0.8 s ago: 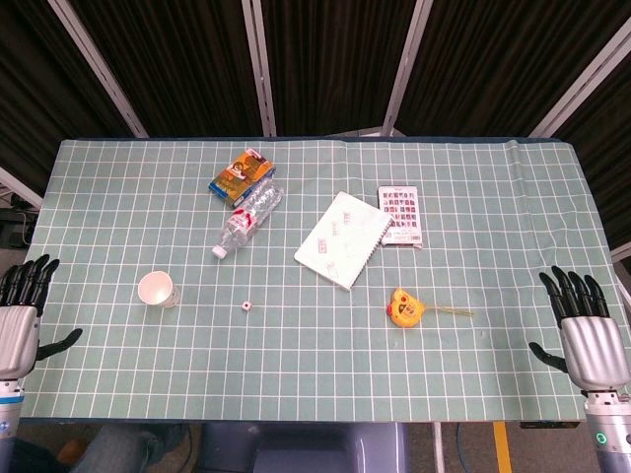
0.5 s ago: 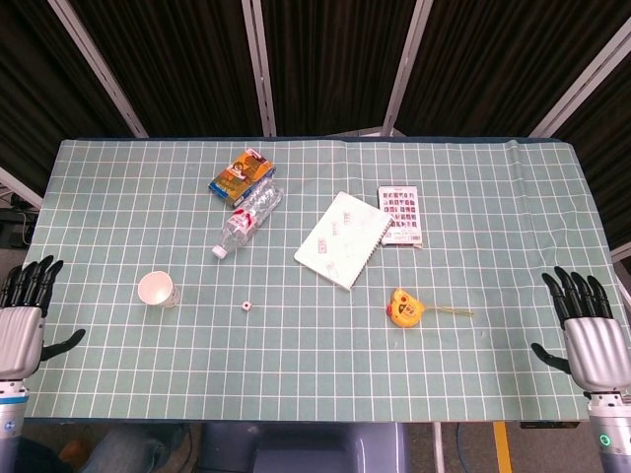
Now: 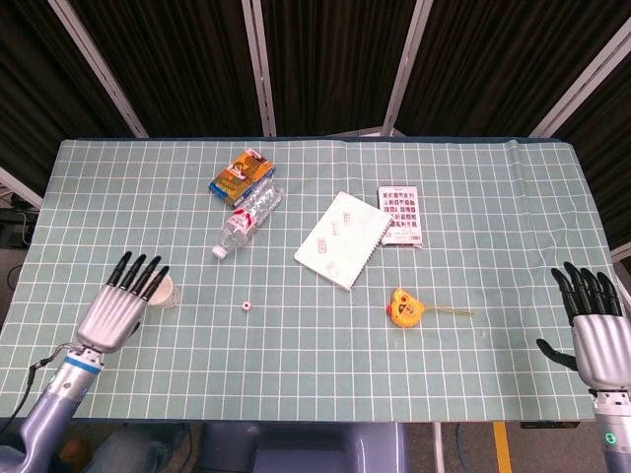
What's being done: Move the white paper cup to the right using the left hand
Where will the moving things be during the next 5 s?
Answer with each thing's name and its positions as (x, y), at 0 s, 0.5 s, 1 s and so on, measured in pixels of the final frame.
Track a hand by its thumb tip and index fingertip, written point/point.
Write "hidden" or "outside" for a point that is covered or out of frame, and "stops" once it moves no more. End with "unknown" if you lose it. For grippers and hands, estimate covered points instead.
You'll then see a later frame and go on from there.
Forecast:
white paper cup: (159, 290) (159, 290) (159, 290) (163, 292) (179, 299) (184, 291) (186, 286) (185, 285) (181, 287) (191, 289) (221, 292)
left robot hand: (139, 323)/(167, 267) (170, 308)/(197, 279) (166, 306)/(186, 279) (161, 307)/(175, 276) (179, 311)/(178, 286) (170, 313)/(184, 267) (177, 312)/(202, 263) (194, 305)/(219, 282) (190, 304)/(213, 289) (198, 303)/(210, 278) (222, 302)/(223, 270)

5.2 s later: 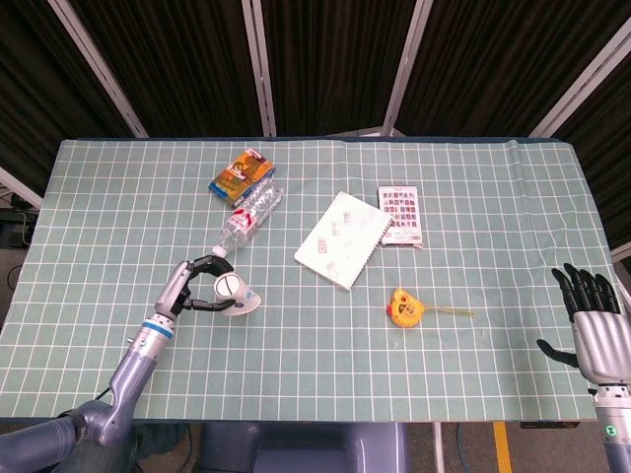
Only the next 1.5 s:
left robot hand: (234, 302)/(232, 270) (242, 304)/(237, 268) (236, 308)/(222, 241) (195, 299)/(176, 226)

